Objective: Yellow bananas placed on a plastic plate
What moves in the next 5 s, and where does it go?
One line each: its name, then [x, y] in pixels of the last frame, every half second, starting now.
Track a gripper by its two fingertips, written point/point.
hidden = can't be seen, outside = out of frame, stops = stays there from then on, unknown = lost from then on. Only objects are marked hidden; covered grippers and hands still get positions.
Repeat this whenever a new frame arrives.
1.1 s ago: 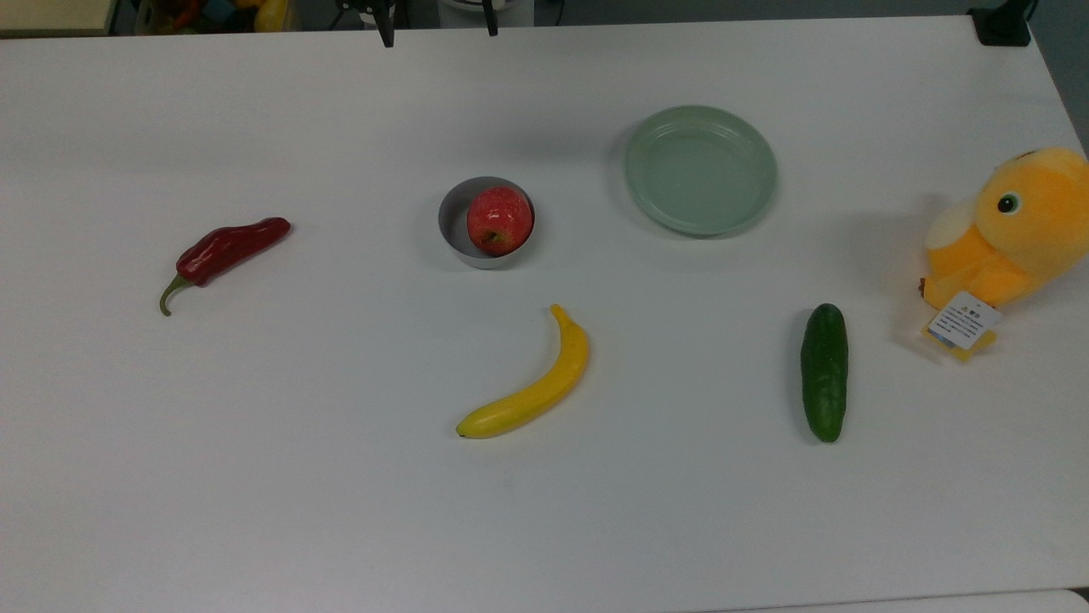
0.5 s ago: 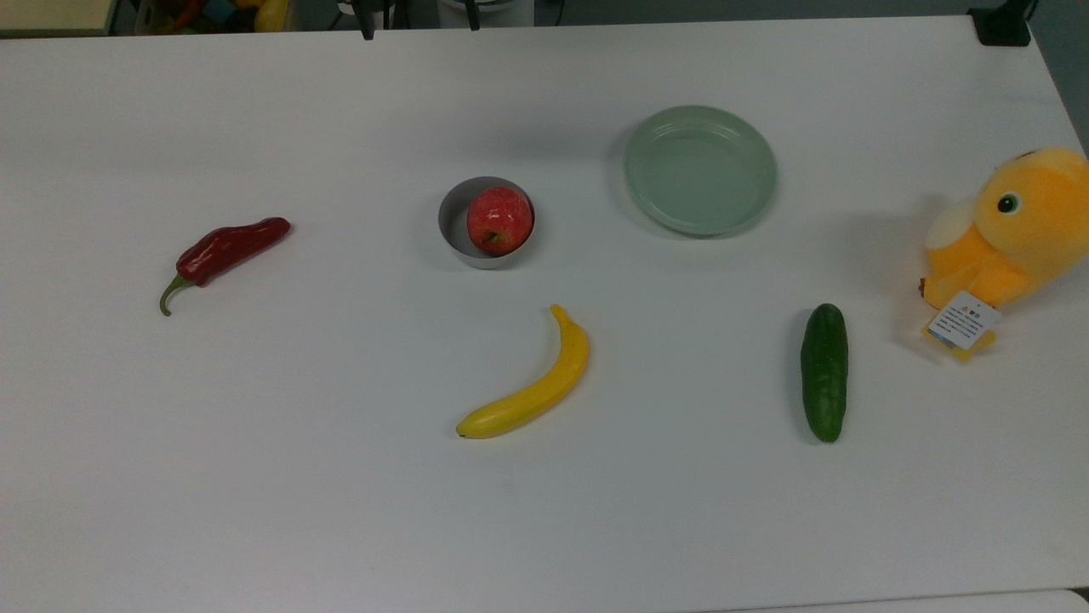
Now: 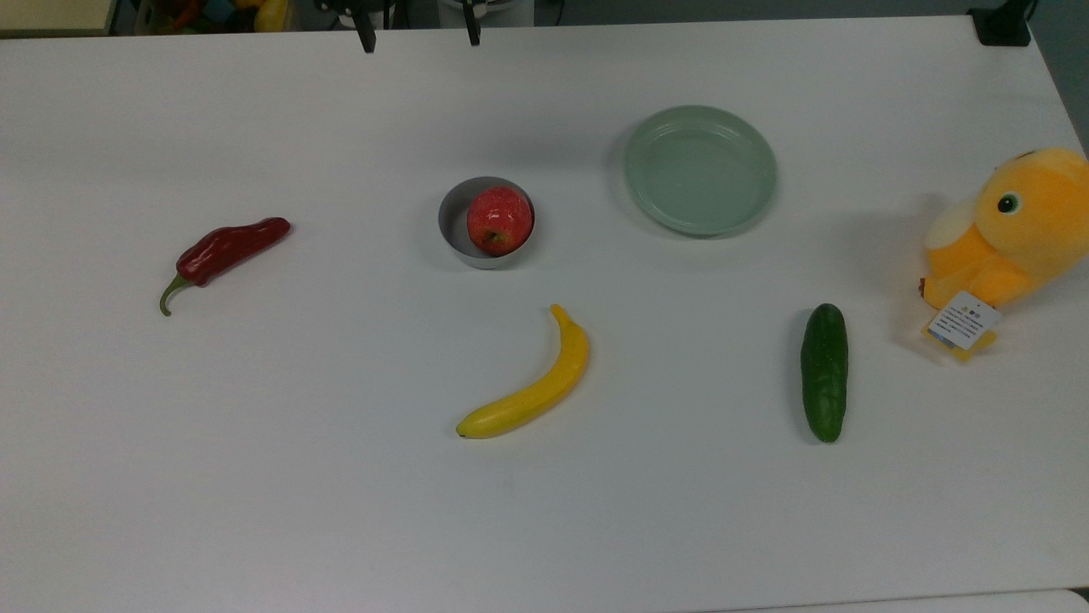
yellow banana: [539, 388] [539, 388] [539, 388] [539, 388] [537, 387] [524, 382] [539, 369] [628, 299] [701, 203] [722, 154] [723, 154]
gripper: [376, 47]/[471, 41] [425, 163]/[501, 182] [498, 273]/[559, 306] [514, 319]/[572, 354] [513, 351]/[568, 387] [531, 376]/[550, 388] [539, 368]/[560, 379] [643, 301]/[667, 308] [702, 198]/[727, 201] [728, 135]/[751, 134] [700, 128]/[770, 127]

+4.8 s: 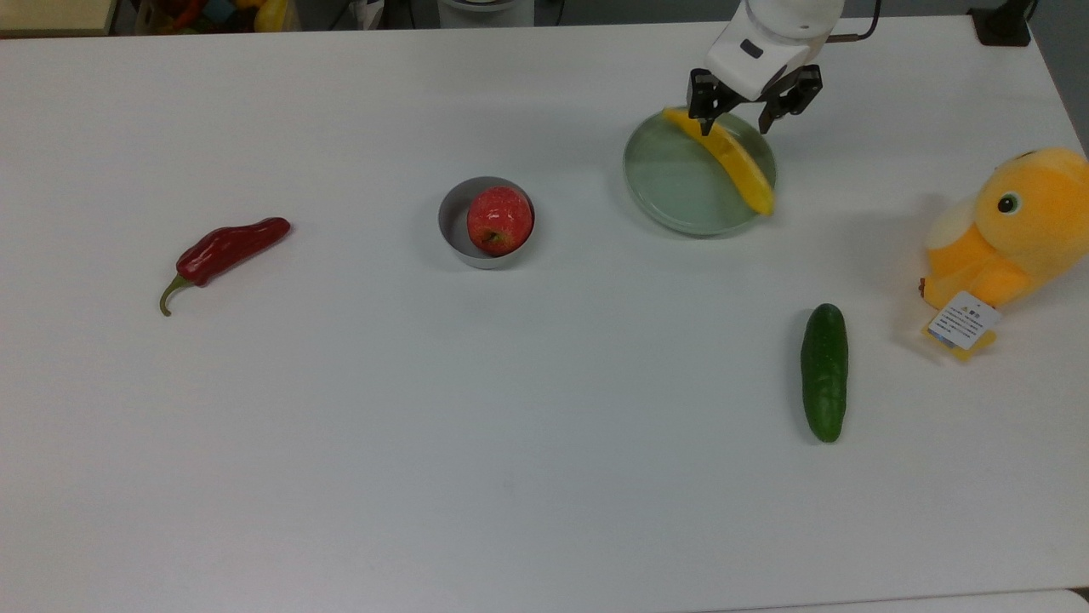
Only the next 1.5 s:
gripper: [711, 129]/[764, 128] [673, 131]/[747, 133] [491, 86]/[579, 96] [357, 47]/[449, 56]

